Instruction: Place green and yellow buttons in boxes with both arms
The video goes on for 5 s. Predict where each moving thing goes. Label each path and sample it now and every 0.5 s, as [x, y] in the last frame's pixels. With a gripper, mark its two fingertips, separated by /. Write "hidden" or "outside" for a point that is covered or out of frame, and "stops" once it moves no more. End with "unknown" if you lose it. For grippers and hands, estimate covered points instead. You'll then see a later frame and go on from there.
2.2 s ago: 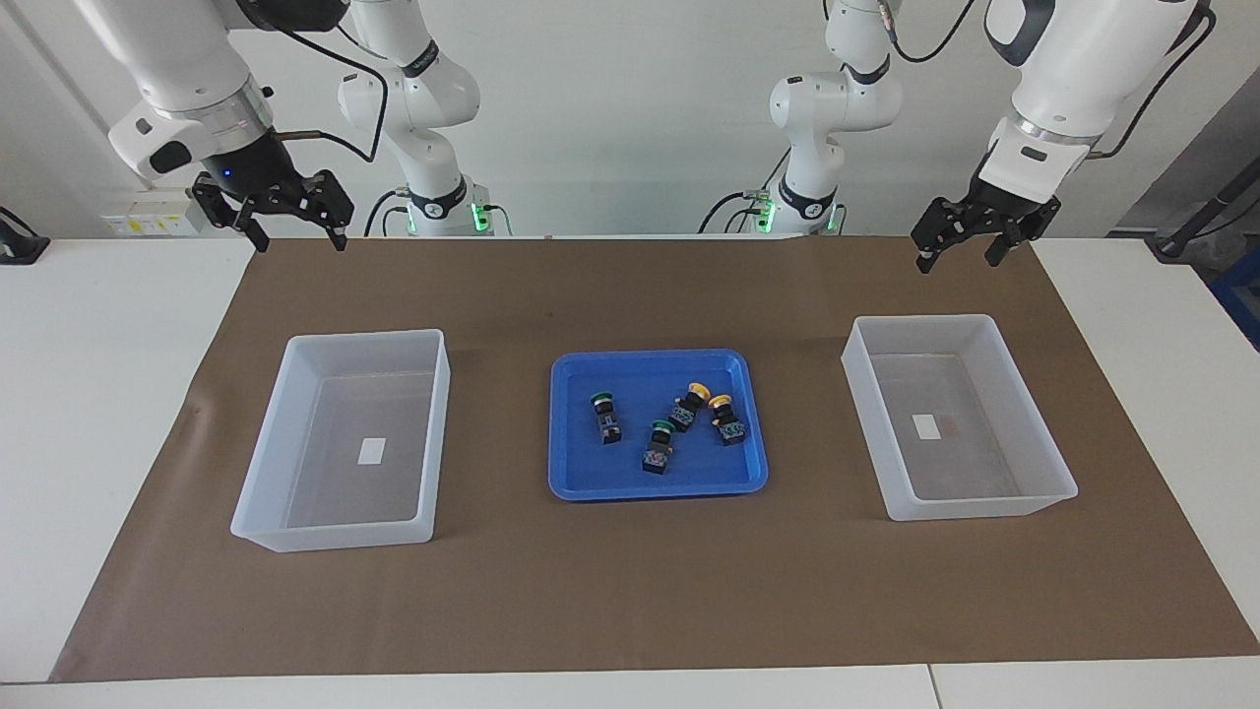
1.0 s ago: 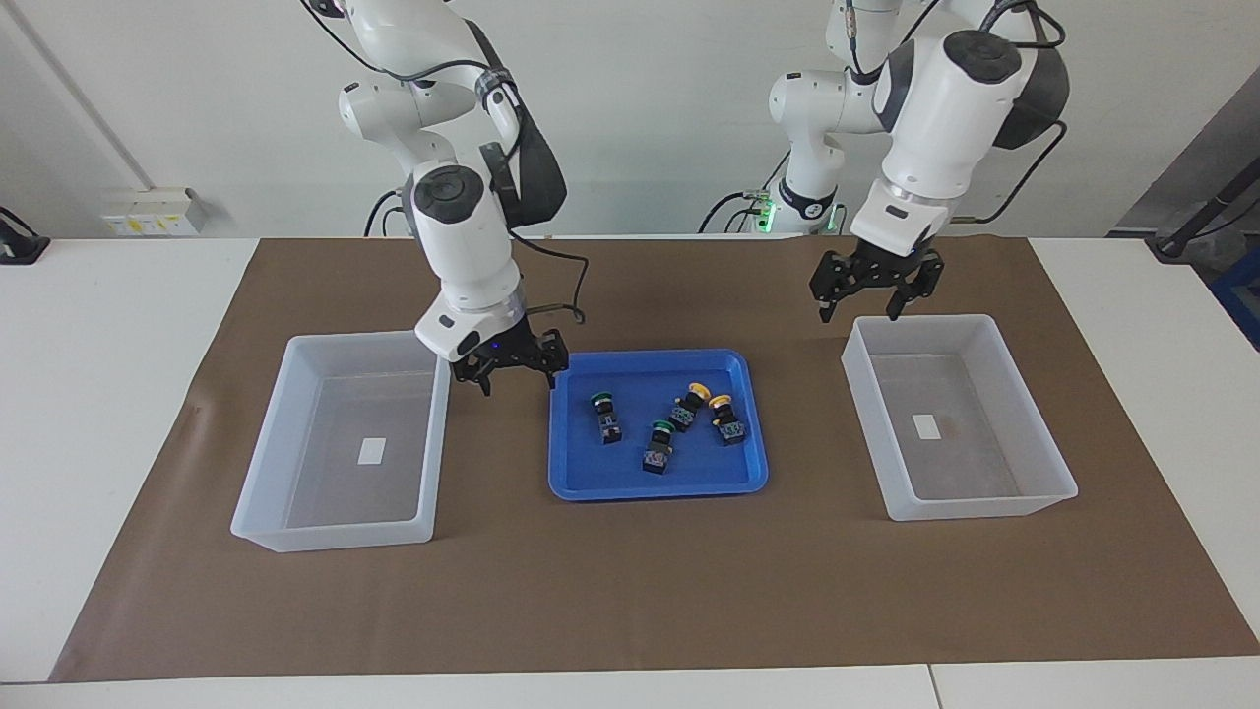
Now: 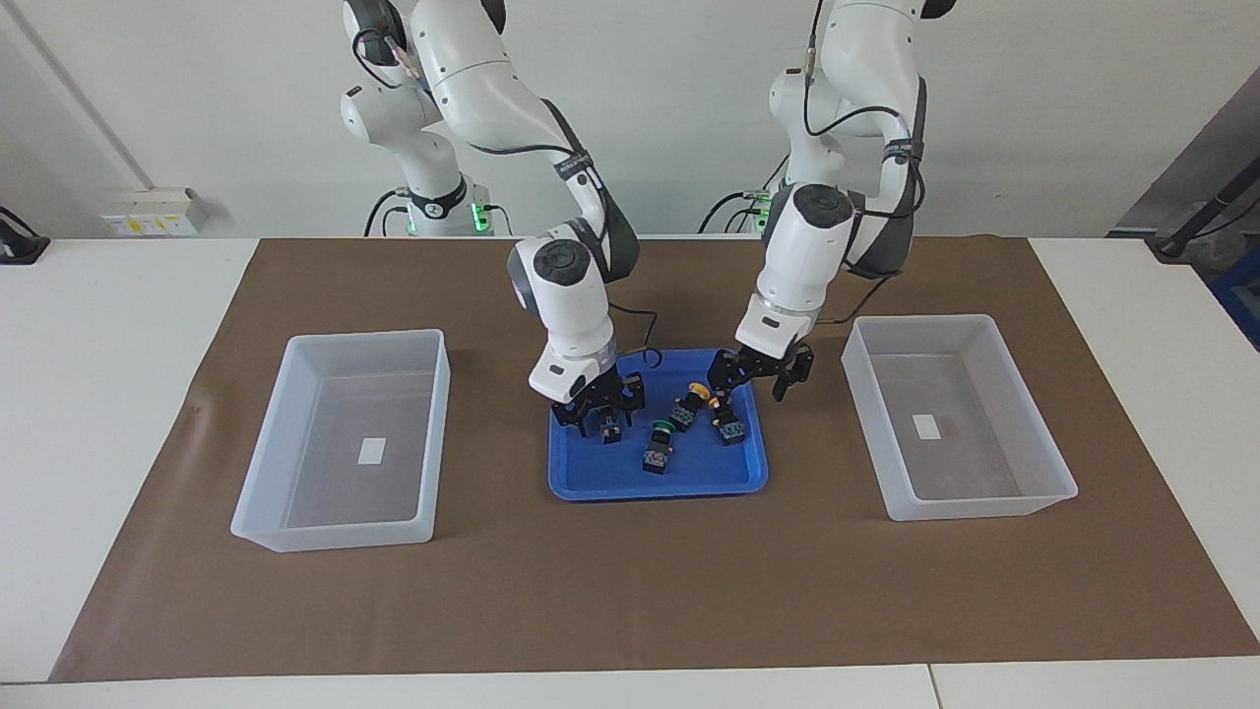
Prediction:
green push button: [606, 418] [599, 416] [478, 406] [379, 420] [343, 454] [340, 464] stops
yellow push button: [727, 420] [727, 420] [725, 420] [726, 421] [752, 420] [854, 411] [950, 411] [933, 421] [919, 429] stops
robot's left gripper: [726, 404]/[776, 398] [707, 427]/[754, 420] [712, 432]/[749, 425] [709, 437]/[731, 432] [726, 440]/[749, 434] [845, 421]/[870, 413] [937, 419]/[964, 416] [914, 426]/[950, 423] [919, 414]/[974, 410] [833, 413]/[887, 405] [819, 412]/[872, 404]
robot's right gripper: [582, 434]/[628, 424] [589, 426]/[607, 423] [485, 399]/[507, 397] [358, 426]/[379, 425] [344, 467]/[364, 466] [330, 472]/[360, 471] [330, 436]/[394, 431] [518, 413]/[578, 410] [617, 439]/[672, 438] [624, 456]/[679, 452] [630, 465]/[672, 460]

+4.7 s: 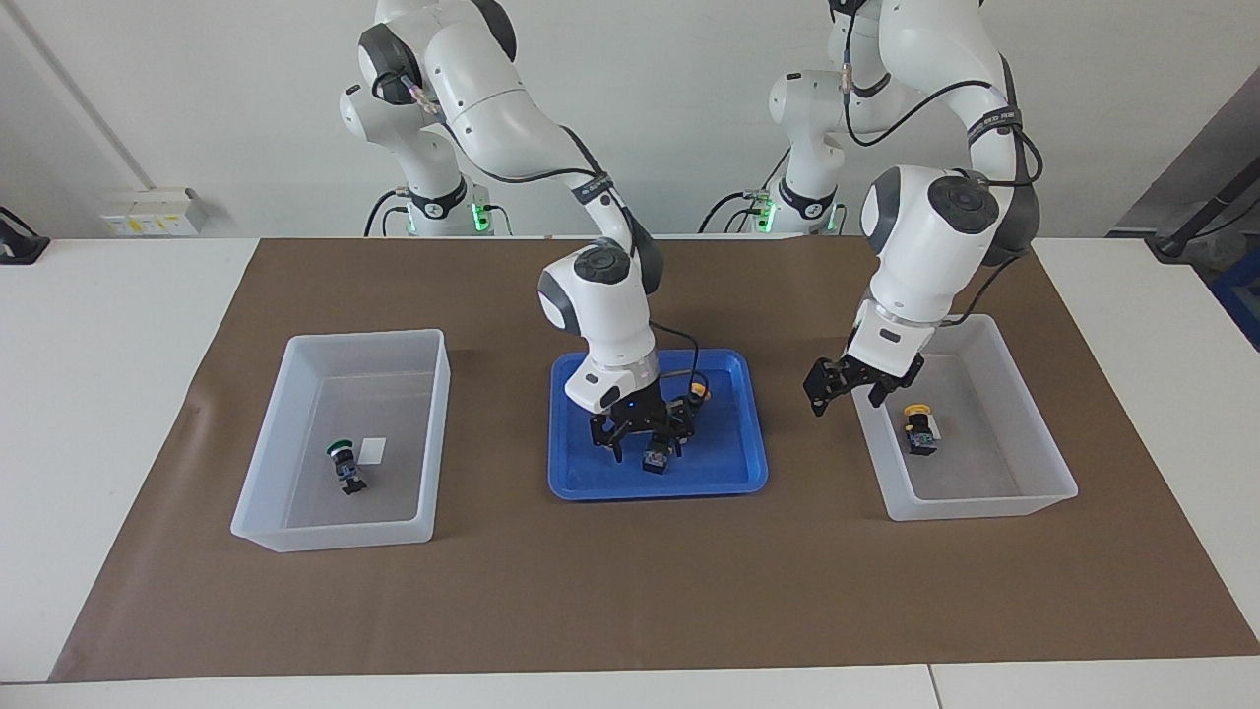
green push button: [658, 447] [654, 447] [568, 440] [448, 436] [379, 428] [385, 421] stops
yellow push button: [689, 406] [689, 406] [689, 406] [689, 406] [688, 406] [687, 406] [687, 406] [691, 409] [804, 399] [924, 395] [975, 397]
robot's left gripper: [821, 412]/[874, 404] [819, 412]/[871, 404] [816, 413]/[868, 404] [713, 402]/[765, 403] [657, 391]/[706, 397] [656, 400]/[704, 408] [667, 411]/[710, 418] [676, 417]/[699, 421] [753, 414]/[779, 415] [924, 399]/[950, 397] [960, 402]/[983, 400]
robot's right gripper: [622, 460]/[677, 455] [637, 467]/[664, 464] [574, 468]/[601, 467] [409, 451]/[439, 450] [357, 442]/[385, 439] [362, 437]/[392, 434] [326, 421]/[387, 421] [285, 357]/[351, 361] [244, 261]/[314, 269] [244, 249]/[314, 255] [240, 249]/[310, 255]

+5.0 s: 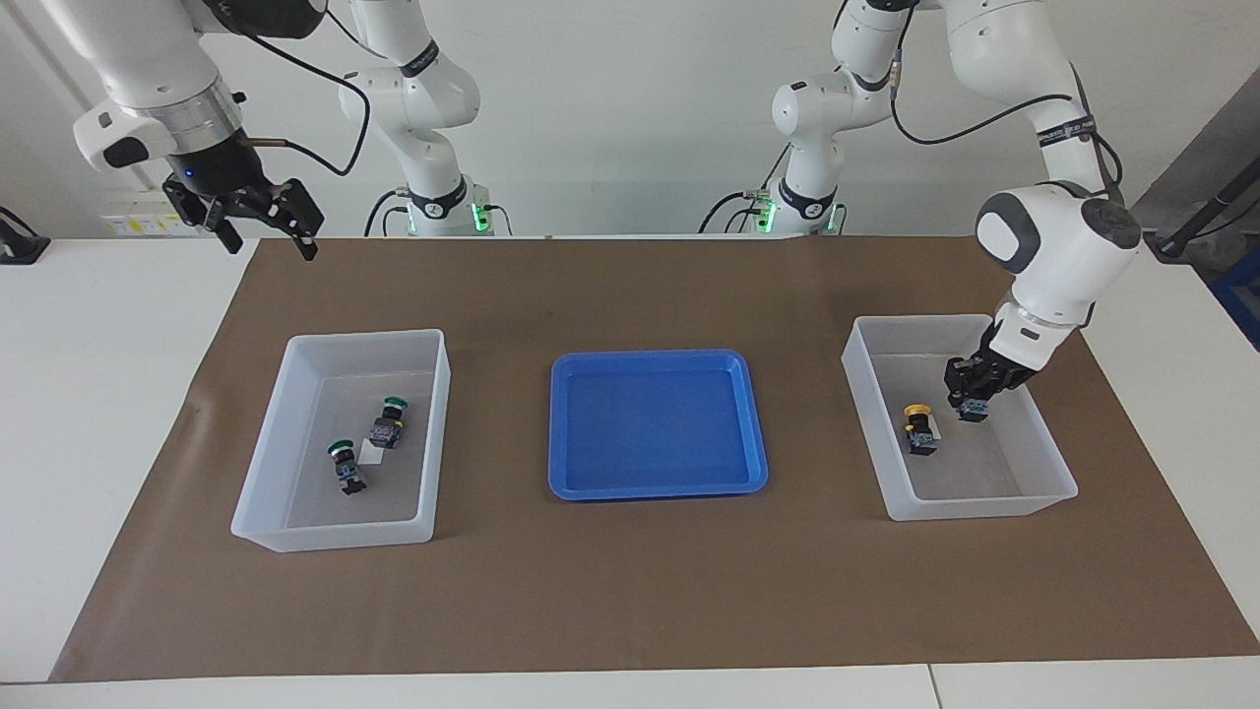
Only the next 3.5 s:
yellow push button: [973, 398] [945, 410] stops
robot's left gripper: [957, 404]/[980, 402] [951, 406]/[983, 403] [976, 380]/[1027, 375] [949, 315]/[1007, 312] [930, 275]/[991, 272] [935, 282]/[998, 278] [942, 289]/[1008, 285] [952, 293]/[1018, 288]

